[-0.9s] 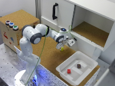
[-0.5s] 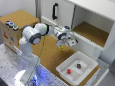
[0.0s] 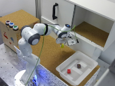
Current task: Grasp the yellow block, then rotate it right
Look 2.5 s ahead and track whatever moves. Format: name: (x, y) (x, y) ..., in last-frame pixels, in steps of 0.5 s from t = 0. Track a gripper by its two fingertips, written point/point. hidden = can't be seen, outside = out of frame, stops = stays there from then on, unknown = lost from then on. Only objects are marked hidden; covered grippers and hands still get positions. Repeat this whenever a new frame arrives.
yellow block: (62, 46) (61, 46) (60, 47) (61, 47) (60, 49) (60, 49)
gripper: (64, 44)/(62, 44) (64, 44)/(62, 44) (63, 45)/(60, 44) (63, 46)/(61, 45) (62, 47)/(60, 46) (63, 47)/(58, 45)

